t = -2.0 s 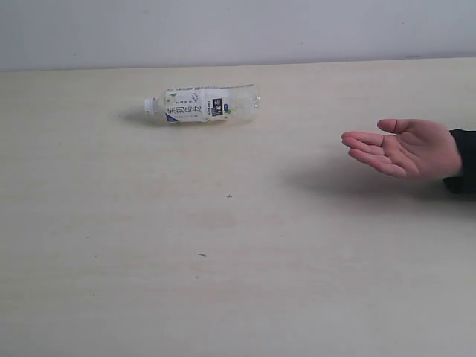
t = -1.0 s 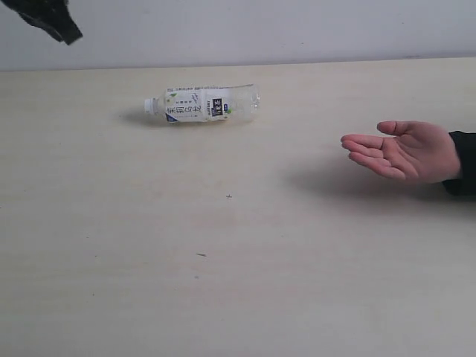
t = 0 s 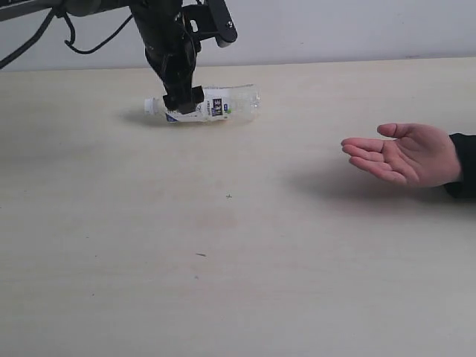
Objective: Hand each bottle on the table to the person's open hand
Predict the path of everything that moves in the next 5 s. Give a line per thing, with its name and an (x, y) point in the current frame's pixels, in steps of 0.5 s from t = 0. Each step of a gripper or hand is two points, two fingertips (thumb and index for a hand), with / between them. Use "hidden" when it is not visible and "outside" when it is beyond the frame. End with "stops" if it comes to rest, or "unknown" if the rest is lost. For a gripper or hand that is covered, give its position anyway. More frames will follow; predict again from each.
clear plastic bottle with white label: (203, 104) (203, 104) (203, 104) (203, 104) (203, 104) (203, 104) (204, 96) (204, 64) (224, 48) (275, 57) (344, 73)
robot's left gripper: (173, 58)/(188, 111) (182, 72)/(195, 124) (175, 64)/(186, 115) (187, 73)/(195, 123) (189, 72)/(195, 123) (189, 81)/(194, 131) (191, 90)/(195, 122) (182, 54)/(196, 86) (192, 50)/(223, 77) (242, 61)/(282, 88) (314, 91)/(371, 98)

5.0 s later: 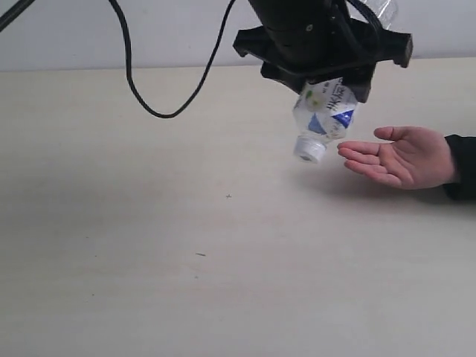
clear plastic bottle with white label: (344, 73) (419, 130) (419, 154) (411, 165) (411, 167) (411, 164) (411, 160) (417, 149) hidden hidden hidden
person's hand: (375, 133)/(338, 146) (375, 135)/(338, 148) (382, 145)/(347, 162) (385, 150)/(357, 171) (387, 150)/(360, 173) (388, 150)/(361, 172) (394, 140)/(365, 164) (397, 127)/(367, 153) outside outside outside
robot's left gripper: (314, 91)/(371, 98) (396, 154)/(454, 136) (405, 181)/(452, 153) (395, 188)/(441, 164) (391, 189)/(447, 166) (390, 191)/(450, 168) (372, 186)/(434, 173) (364, 168)/(417, 167) (386, 116)/(386, 116) (309, 82)/(309, 82) (147, 29)/(148, 29)

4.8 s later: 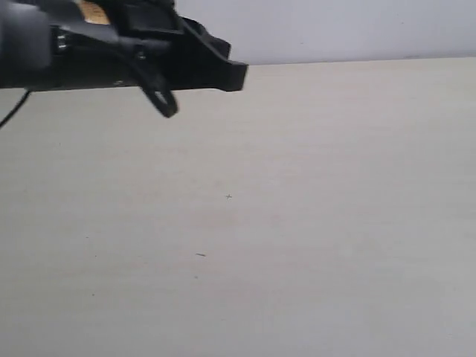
robot's left gripper: (226, 52)/(227, 52) (29, 33)/(30, 34) outside outside outside outside outside outside outside outside outside

